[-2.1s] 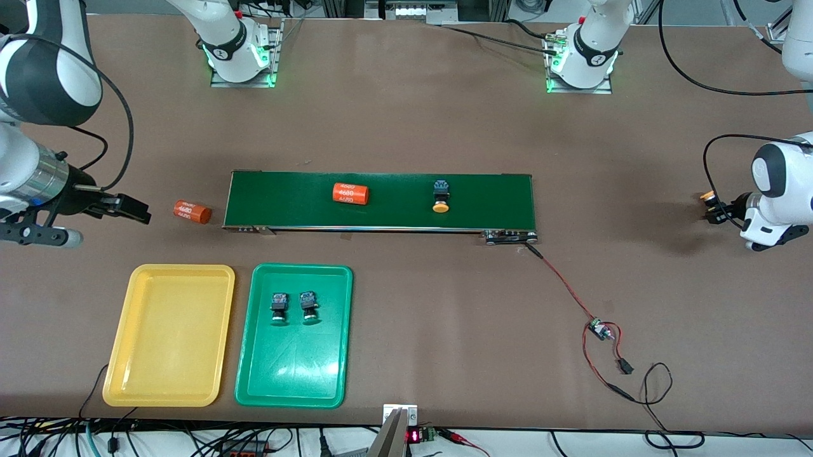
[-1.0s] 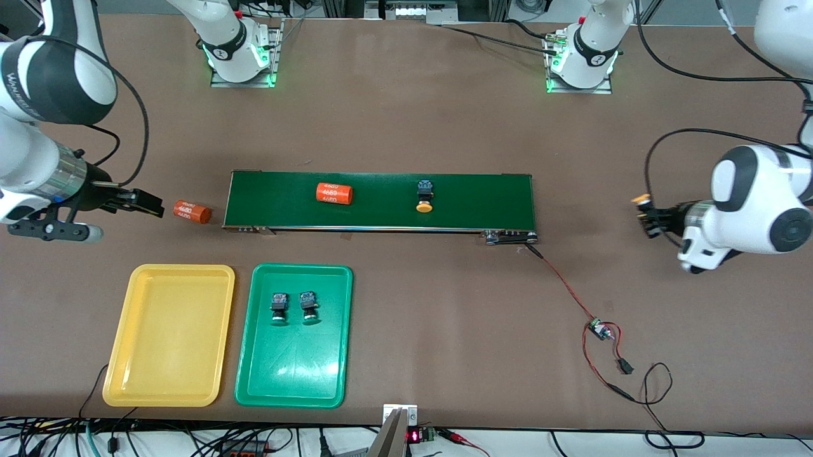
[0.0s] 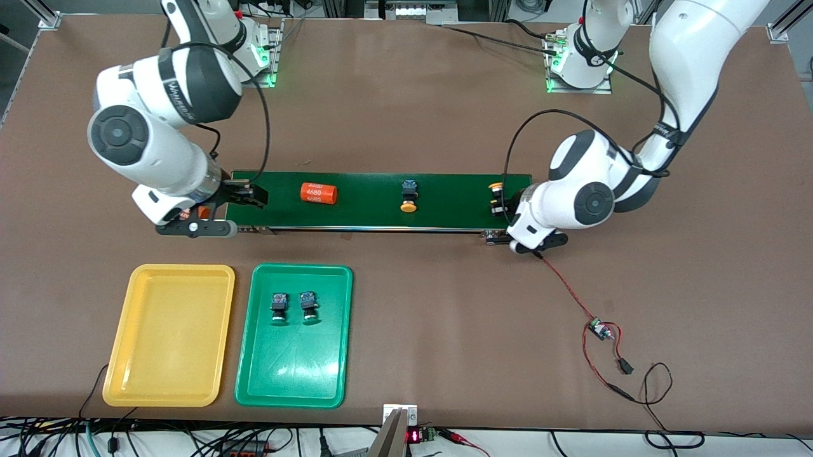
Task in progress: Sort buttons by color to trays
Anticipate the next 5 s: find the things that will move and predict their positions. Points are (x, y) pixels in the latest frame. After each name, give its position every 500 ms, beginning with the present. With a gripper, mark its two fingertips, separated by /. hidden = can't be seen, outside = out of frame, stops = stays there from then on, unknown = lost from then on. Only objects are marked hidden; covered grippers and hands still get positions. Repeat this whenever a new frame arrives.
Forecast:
yellow push button with black body: (409, 197) (401, 197) (393, 197) (386, 197) hidden hidden hidden hidden (259, 270) (225, 288) (200, 301)
yellow push button with black body: (498, 199) (488, 199) (479, 198) (471, 198) (464, 198) (457, 198) (450, 197) (442, 197) (434, 197) (426, 197) (419, 197)
orange cylinder: (319, 193) (311, 193) (303, 193) (295, 193) (289, 193) (281, 192) (274, 192) (266, 192) (258, 192) (251, 192) (245, 192)
robot's left gripper: (493, 207)/(507, 205) (484, 212)/(514, 207) (550, 223)/(588, 219) (630, 185)/(676, 188) (686, 179)/(740, 180) (692, 178)/(744, 178) (683, 177)/(735, 178) (679, 168)/(732, 170) (663, 158)/(715, 162) stops
robot's right gripper: (217, 204)/(258, 205) (254, 198)/(295, 198) (308, 188)/(347, 186) (346, 185)/(382, 183) (355, 192)/(390, 190) (360, 192)/(394, 192) (370, 197)/(386, 198) (333, 225)/(350, 228) (230, 268)/(246, 273) (185, 293)/(202, 294) (188, 302)/(205, 301)

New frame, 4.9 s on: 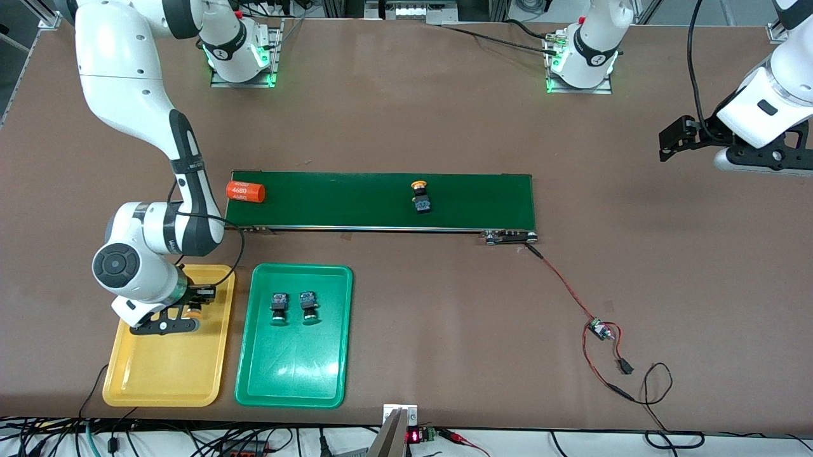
yellow push button with black body: (420, 197) (413, 197) (406, 197) (398, 196) (393, 196) hidden hidden hidden hidden hidden (209, 269)
orange cylinder: (245, 192) hidden hidden hidden (221, 174) stops
robot's right gripper: (188, 301)/(205, 300) (178, 303)/(214, 301) (183, 283)/(223, 282) (269, 228)/(310, 230) (344, 185)/(382, 186) (354, 190)/(391, 191) (359, 200)/(392, 201) (364, 203)/(379, 204) (353, 216)/(368, 218) (291, 248)/(307, 253) (190, 273)/(206, 278)

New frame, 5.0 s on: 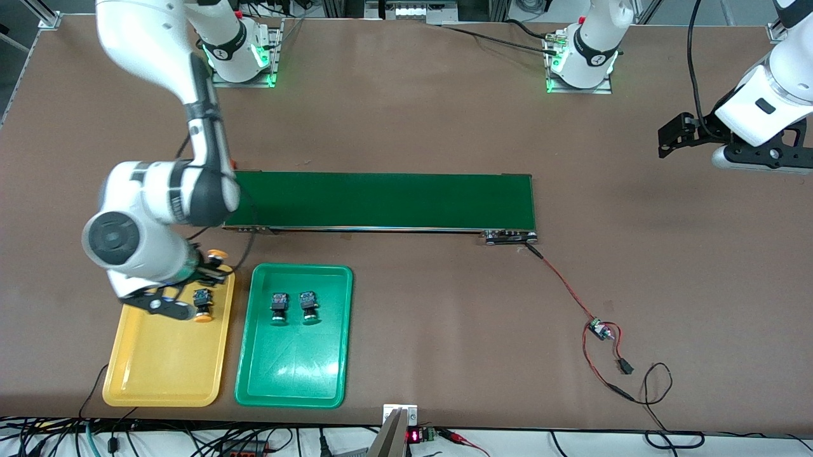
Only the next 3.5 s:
yellow push button with black body: (212, 267) (178, 292) (161, 307) stops
robot's right gripper: (197, 272)/(213, 277) (152, 297)/(169, 298) (147, 310)/(166, 310) (138, 303)/(177, 305) (127, 284)/(169, 285) (97, 258)/(141, 258) (22, 198)/(73, 198) (36, 179)/(86, 183)

